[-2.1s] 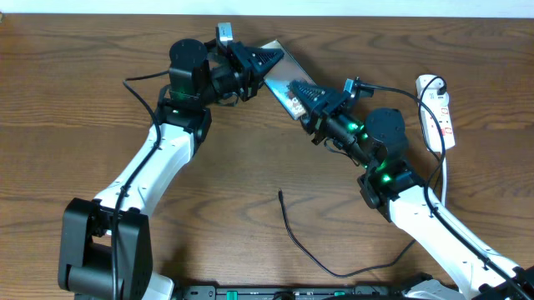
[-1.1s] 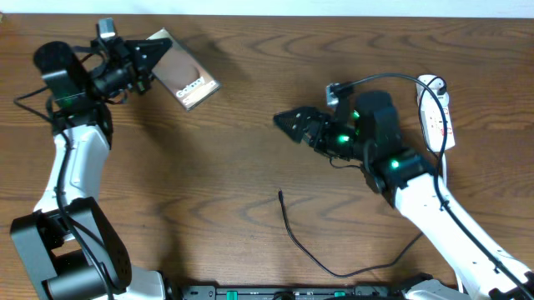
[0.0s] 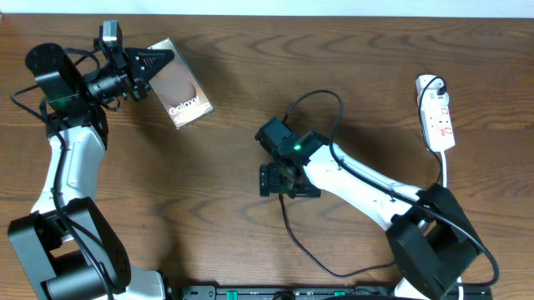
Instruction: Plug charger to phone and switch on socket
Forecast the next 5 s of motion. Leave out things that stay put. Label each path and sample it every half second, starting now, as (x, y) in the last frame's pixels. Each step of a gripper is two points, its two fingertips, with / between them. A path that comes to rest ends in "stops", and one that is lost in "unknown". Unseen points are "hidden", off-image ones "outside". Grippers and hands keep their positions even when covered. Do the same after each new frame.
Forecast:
Galaxy smartphone: (179, 83) (179, 83) (179, 83) (179, 83) (181, 83) (183, 82) (186, 81) (192, 74) stops
black charger cable: (395, 261) (395, 261) (395, 260) (384, 258) (364, 248) (357, 233) (350, 218) (349, 215) (348, 210) stops
robot's left gripper: (172, 56)/(172, 55) (173, 56)/(172, 55) (173, 56)/(172, 55) (173, 56)/(172, 55) (173, 56)/(173, 56) (174, 57)/(174, 57) (181, 54)/(180, 53) (187, 45)/(187, 44) stops
robot's right gripper: (266, 189)/(300, 190) (264, 199)/(296, 199) (273, 200)/(289, 201) (277, 200)/(277, 200) (222, 194)/(222, 194) (226, 150)/(226, 150) (221, 139)/(221, 139) (221, 138)/(221, 138) (218, 129)/(218, 129) stops

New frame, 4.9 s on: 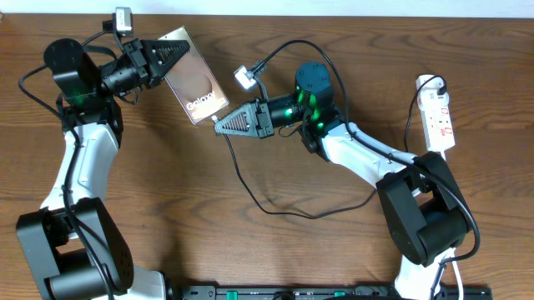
Galaxy smartphone: (192, 75) (192, 76) (192, 76) (194, 76) (194, 75) (194, 75) (175, 66) (174, 66) (174, 67) (175, 67) (180, 70)
black charger cable: (347, 209) (347, 209) (347, 209) (347, 209) (347, 209) (347, 209) (345, 206) (344, 205) (342, 204) stops
robot's left gripper: (187, 46)/(187, 45) (188, 47)/(188, 46) (188, 47)/(188, 46) (191, 47)/(191, 46) (191, 46)/(191, 46) (188, 46)/(188, 45) (168, 35)/(168, 35) (166, 35)/(166, 35) (167, 36)/(167, 35) (171, 36)/(171, 36) (174, 39)/(174, 39)

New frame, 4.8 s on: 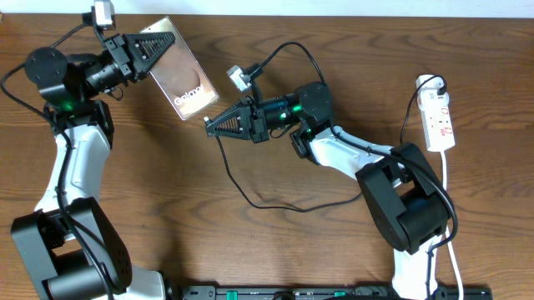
Galaxy smartphone: (178, 68) (182, 71) (187, 74) (187, 74) (188, 74) (188, 74) (188, 74) (191, 74) stops
robot's left gripper: (172, 37)/(172, 37) (181, 41)/(181, 41) (182, 43)/(182, 43) (182, 44)/(182, 43) (182, 43)/(182, 43) (182, 43)/(182, 43) (185, 44)/(185, 43) (187, 45)/(187, 44) (188, 47)/(188, 46) (194, 47)/(194, 47) (193, 45)/(193, 45)

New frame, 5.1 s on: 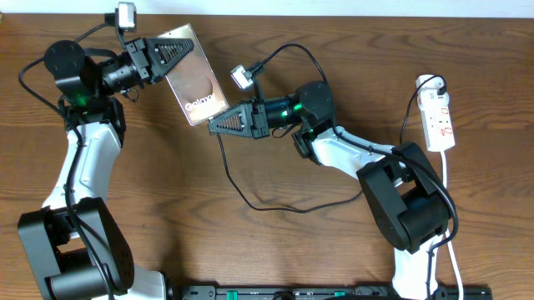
Galaxy smartphone: (194, 75) (194, 73) (195, 74) (200, 84) (192, 82) (187, 80) (187, 78) (187, 78) (186, 80) (187, 81) (190, 84)
robot's left gripper: (193, 45)/(193, 44) (192, 44)/(192, 44) (194, 45)/(194, 45) (203, 54)/(203, 54) (191, 51)/(191, 51) (186, 50)/(186, 49) (185, 48)/(185, 47) (185, 47)/(184, 47) (186, 50)/(186, 50) stops
robot's right gripper: (212, 125)/(212, 125) (214, 123)/(214, 123) (216, 125)/(216, 125) (220, 123)/(214, 109) (219, 124)/(214, 113) (214, 127)/(212, 122) (211, 130)/(210, 128) (211, 130)/(211, 130) stops

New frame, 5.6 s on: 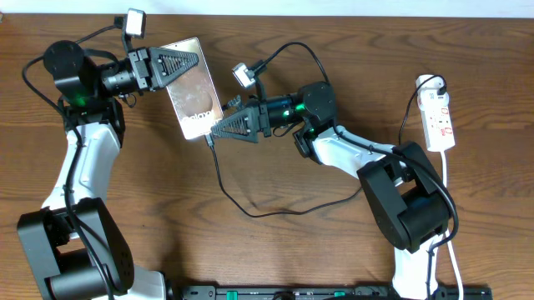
Galaxy smartphone: (193, 88) (182, 85) (178, 79) (175, 75) (182, 92) (193, 119) (203, 132) (204, 137) (206, 142) stops
black charger cable: (334, 203) (333, 201) (334, 199) (336, 198) (342, 204) (353, 216) (361, 223) stops
robot's left gripper: (196, 59)/(196, 59) (180, 56)/(180, 56) (173, 50)/(173, 50) (170, 43)/(170, 43) (172, 70)/(172, 69) (190, 94)/(190, 93) (198, 111)/(199, 110) (201, 125)/(202, 124) (199, 127)/(200, 126) stops
robot's right gripper: (216, 131)/(210, 120) (238, 106)/(236, 101) (266, 100)/(273, 110) (276, 118)/(296, 125) (281, 106)/(312, 107) (280, 108)/(312, 108) stops

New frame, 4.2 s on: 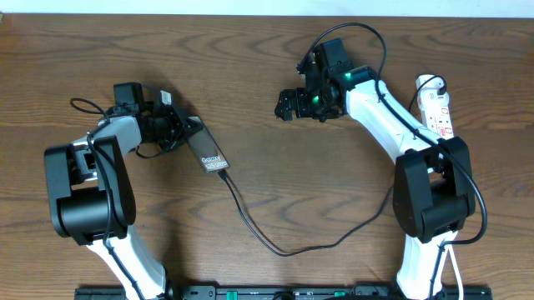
Galaxy smartphone: (206, 144) (206, 145) (207, 147) (206, 151) (206, 152) (205, 154) (207, 156) (208, 156) (209, 156) (209, 158) (212, 162)
black charger cable: (364, 224) (364, 225) (364, 226) (364, 226) (364, 229) (364, 229) (364, 230) (366, 231) (367, 232) (370, 232) (373, 234)
robot's left gripper: (199, 127)/(200, 126) (201, 129)/(202, 128) (200, 131)/(204, 127) (200, 135)/(205, 129) (198, 139)/(205, 129) (194, 143)/(204, 131) (193, 146)/(204, 134) (192, 149)/(203, 137) (192, 153)/(203, 140) (192, 156)/(203, 144) (191, 163)/(204, 149)

